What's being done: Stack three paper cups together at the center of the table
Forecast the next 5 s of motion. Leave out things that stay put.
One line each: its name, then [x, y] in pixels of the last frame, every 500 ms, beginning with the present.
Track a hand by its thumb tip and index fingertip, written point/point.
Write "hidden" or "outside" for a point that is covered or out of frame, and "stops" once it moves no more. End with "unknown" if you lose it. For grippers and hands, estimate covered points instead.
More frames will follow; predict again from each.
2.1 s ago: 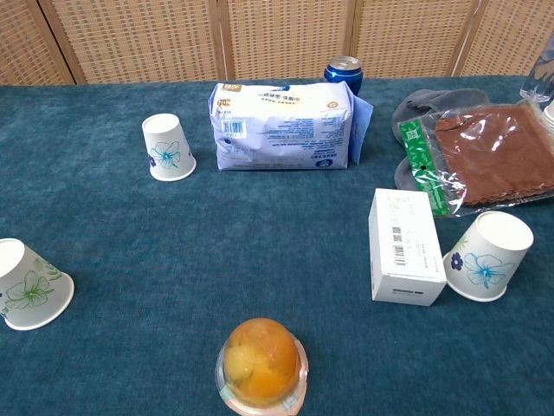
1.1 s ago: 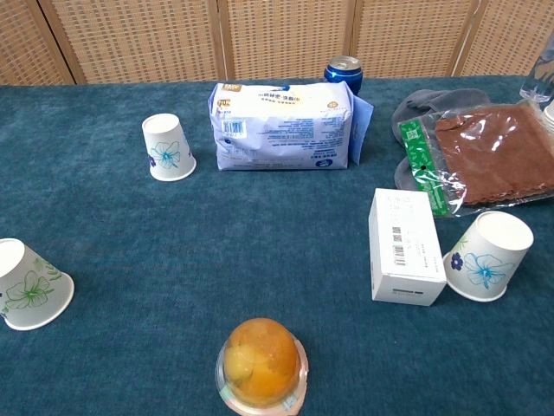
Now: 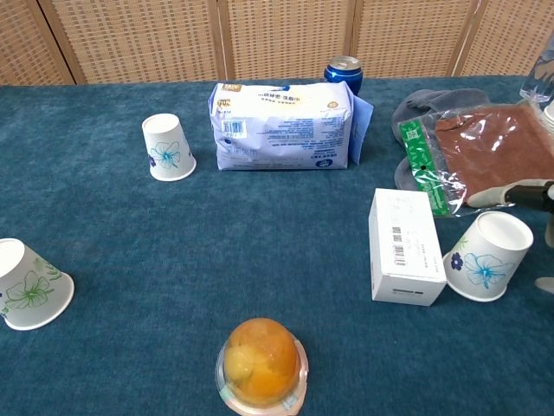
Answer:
white paper cup with blue flower: [487, 257] [491, 260] [506, 246] [502, 199] [444, 184] [385, 191] [353, 209] [333, 219] [320, 236] [309, 250] [309, 250]
right robot hand: [538, 283]/[469, 201] [522, 279]/[466, 227] [531, 258]/[486, 221] [529, 211]/[483, 174] [468, 195]/[423, 159] [408, 201]/[366, 165] [372, 218]/[333, 181] [347, 229]/[310, 186] [335, 243]/[296, 201] [341, 249]/[291, 200] [379, 222]/[324, 159]

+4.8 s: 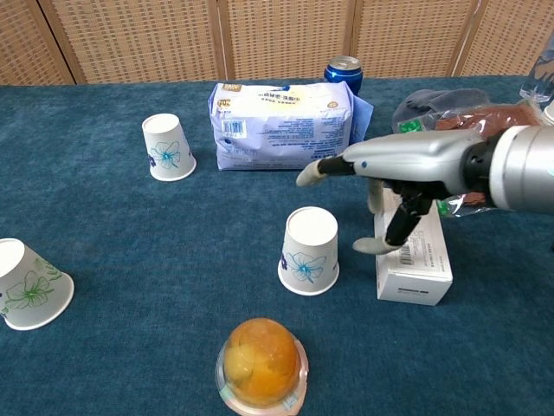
white paper cup with green flower: [28, 284] [28, 284] [28, 284] [28, 284] [28, 284] [28, 284] [26, 276] [43, 226] [90, 193] [166, 183] [228, 183]
left robot hand: outside outside [0, 269]/[24, 175] [0, 314]/[58, 222] [1, 324]/[69, 236] [0, 319]/[57, 248] [7, 293]/[45, 252] [27, 242]/[67, 201] [76, 206]/[118, 168] [155, 195]/[193, 158] [218, 194]/[252, 161]
right robot hand: [356, 245]/[299, 182] [413, 188]/[360, 126] [475, 150]/[426, 84] [499, 148]/[450, 83] [510, 151]/[459, 86] [509, 152]/[459, 88] [512, 153]/[461, 90] [525, 156]/[474, 95] [539, 160]/[489, 100] [551, 162]/[507, 102] [552, 157]/[522, 95]

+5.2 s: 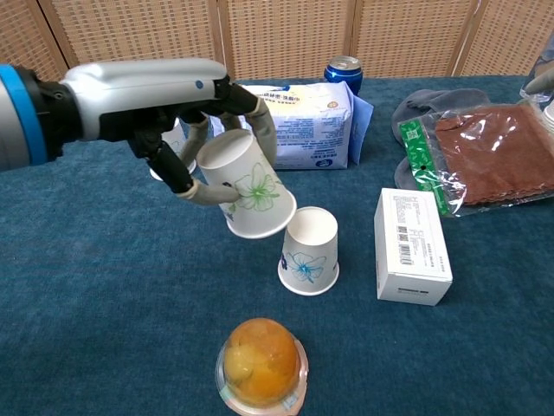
white paper cup with green flower: [247, 184] [280, 190] [307, 198] [310, 231] [309, 243] stops
left robot hand: [237, 195]/[271, 163] [272, 201]/[306, 168] [302, 208]/[334, 178] [293, 232]/[340, 185] [197, 187]/[254, 115] [82, 157]/[134, 79] [64, 148]/[108, 80] [111, 153]/[150, 95] [145, 156]/[179, 103] [159, 155]/[184, 122] [160, 151]/[180, 130]

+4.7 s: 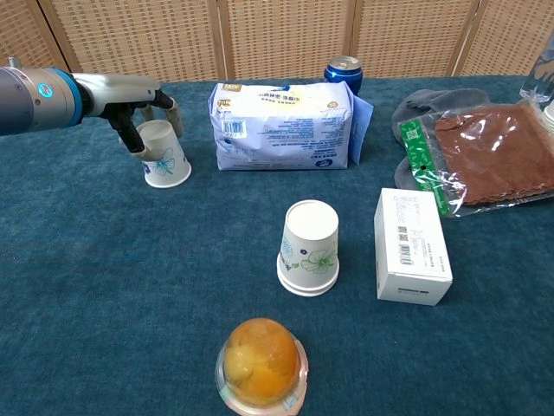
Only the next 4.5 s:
white paper cup with blue flower: [163, 153] [163, 148] [174, 128] [230, 118] [290, 152] [304, 188] [306, 224] [309, 242] stops
left robot hand: [160, 155]/[180, 134] [160, 149]/[180, 128] [166, 128]/[194, 103] [217, 118]/[257, 87] [280, 153]/[323, 123] [294, 190]/[337, 162] [255, 195]/[312, 142] [134, 170]/[195, 91] [36, 148]/[93, 60] outside

